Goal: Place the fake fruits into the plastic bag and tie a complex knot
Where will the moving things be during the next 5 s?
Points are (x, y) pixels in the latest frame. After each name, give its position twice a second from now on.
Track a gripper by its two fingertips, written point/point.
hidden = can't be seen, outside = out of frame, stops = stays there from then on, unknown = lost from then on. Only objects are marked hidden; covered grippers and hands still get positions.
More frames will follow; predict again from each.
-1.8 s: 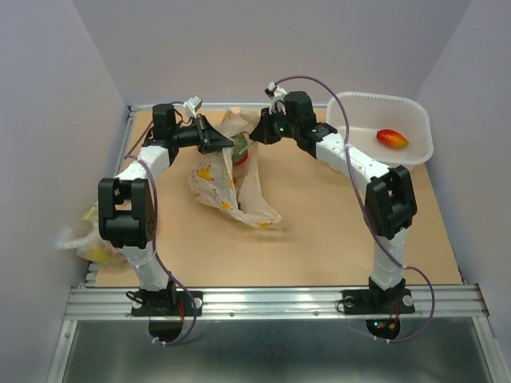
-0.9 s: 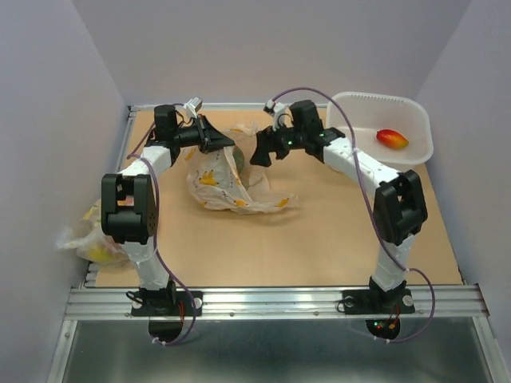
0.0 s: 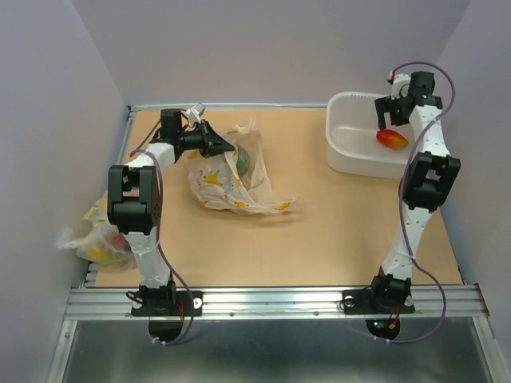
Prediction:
red-orange mango: (392, 139) (390, 141) (390, 114) (366, 103) (272, 169) (262, 190) (262, 198) stops
robot's left gripper: (234, 148)/(234, 148) (234, 146)/(234, 146) (234, 146)/(234, 146) (234, 147)/(234, 147) (234, 149)/(234, 149) (234, 149)/(234, 149) (234, 151)/(234, 151) (233, 153)/(233, 153) (233, 155)/(233, 155) (226, 144)/(231, 142) (228, 109)/(236, 123)
robot's right gripper: (380, 125)/(403, 119) (380, 144)/(401, 137) (380, 136)/(393, 133) (352, 99)/(364, 95) (261, 175)/(268, 171) (244, 200)/(254, 194) (269, 179)/(281, 171) (301, 206)/(308, 195) (291, 210)/(293, 205) (289, 204)/(289, 204) (286, 206)/(286, 206)

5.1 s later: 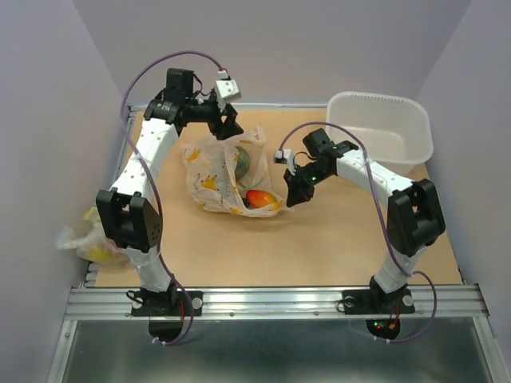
translucent plastic bag with banana prints: (232, 176) (232, 176) (232, 176) (232, 161) (251, 160) (253, 167) (252, 171) (252, 174) (253, 180) (255, 184) (255, 185)
green melon: (239, 162) (239, 163) (239, 163) (233, 156) (251, 161) (248, 164) (248, 167) (248, 169) (246, 174) (244, 178) (244, 181)
round red fruit: hidden hidden hidden (215, 145) hidden (221, 162) (221, 165) (221, 166) (222, 170) (224, 177) (226, 181)
robot's left gripper: (236, 114)/(243, 131) (262, 132)/(260, 152) (259, 143)/(259, 143) (222, 93)/(222, 93) (191, 95)/(191, 95) (185, 123)/(204, 135) (246, 90)/(260, 118) (260, 137)/(263, 157) (264, 167)/(265, 182) (265, 176)/(266, 194) (266, 169)/(269, 191)
robot's right gripper: (286, 206)/(286, 206) (287, 204)/(287, 204) (287, 204)/(287, 204) (294, 154)/(294, 154) (318, 113)/(318, 113) (316, 147)/(316, 147) (319, 141)/(319, 141) (320, 142)/(320, 142) (321, 144)/(321, 144) (321, 144)/(321, 144) (316, 145)/(316, 145)

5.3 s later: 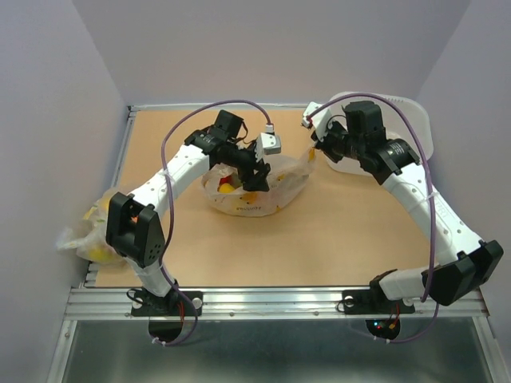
robot's left gripper: (267, 172)/(269, 189) (262, 177)/(262, 177) (263, 179)/(263, 179) (262, 181)/(262, 181) (263, 179)/(263, 179) (264, 177)/(264, 177) (265, 175)/(265, 175) (265, 175)/(265, 175) (266, 175)/(266, 175) (267, 174)/(267, 174) (241, 142)/(250, 147)
robot's right gripper: (317, 143)/(317, 143) (301, 147)/(315, 130) (311, 164)/(331, 146) (291, 175)/(304, 159) (276, 169)/(286, 156) (275, 162)/(275, 162) (271, 165)/(284, 158) (283, 153)/(297, 147) (278, 165)/(285, 162) (267, 165)/(270, 164) (271, 166)/(271, 166)

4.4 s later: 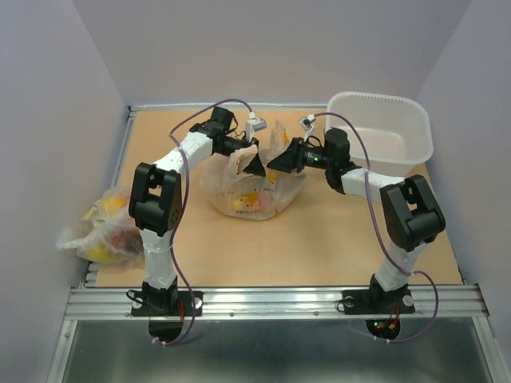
robot's left gripper: (267, 174)/(267, 174) (250, 153)/(257, 157) (198, 147)/(208, 163) (240, 174)/(244, 196) (243, 156)/(249, 176) (241, 146)/(248, 167) (258, 160)/(258, 161) (263, 164)/(263, 164) (257, 159)/(258, 165) (248, 148)/(251, 166) (244, 136)/(250, 158)
robot's right gripper: (267, 164)/(271, 163) (271, 167)/(271, 167) (271, 167)/(271, 167) (272, 169)/(272, 169) (270, 171)/(270, 171) (270, 175)/(270, 175) (267, 169)/(267, 169) (270, 172)/(275, 164) (279, 169)/(286, 162) (276, 163)/(276, 162) (273, 165)/(273, 165)

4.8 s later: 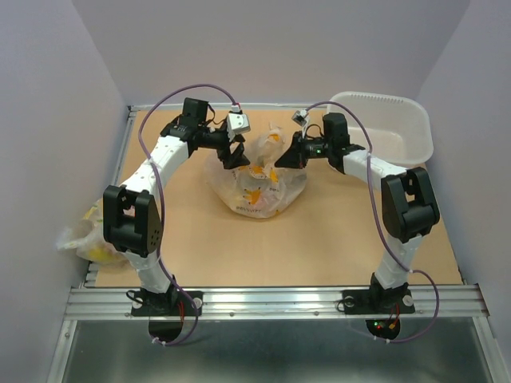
robot's left gripper: (245, 141)/(250, 162) (248, 127)/(252, 152) (261, 155)/(261, 155) (264, 154)/(264, 154) (271, 158)/(271, 158) (274, 156)/(274, 156) (259, 149)/(259, 154) (272, 156)/(272, 156) (275, 153)/(275, 153) (268, 146)/(269, 153) (243, 105)/(250, 117)
robot's right gripper: (274, 164)/(274, 164) (272, 166)/(272, 166) (269, 166)/(269, 165) (268, 163)/(268, 163) (266, 173)/(268, 163) (266, 170)/(267, 165) (266, 169)/(266, 169) (265, 170)/(265, 169) (265, 174)/(265, 167) (262, 167)/(262, 165) (266, 170)/(266, 170)

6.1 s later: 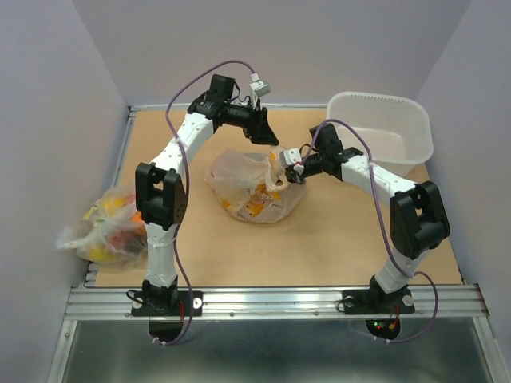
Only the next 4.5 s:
robot's left gripper: (275, 135)/(280, 143) (271, 140)/(271, 140) (255, 136)/(255, 136) (251, 138)/(251, 138) (255, 130)/(255, 130) (260, 131)/(260, 131) (260, 129)/(260, 129) (252, 124)/(252, 124) (250, 165)/(250, 165) (252, 173)/(252, 173)
robot's right gripper: (268, 181)/(268, 181) (269, 180)/(269, 180) (268, 174)/(268, 174) (269, 179)/(269, 178) (274, 182)/(276, 165) (273, 175)/(275, 149) (258, 155)/(258, 154) (266, 156)/(266, 156) (263, 152)/(263, 152) (263, 160)/(273, 148)

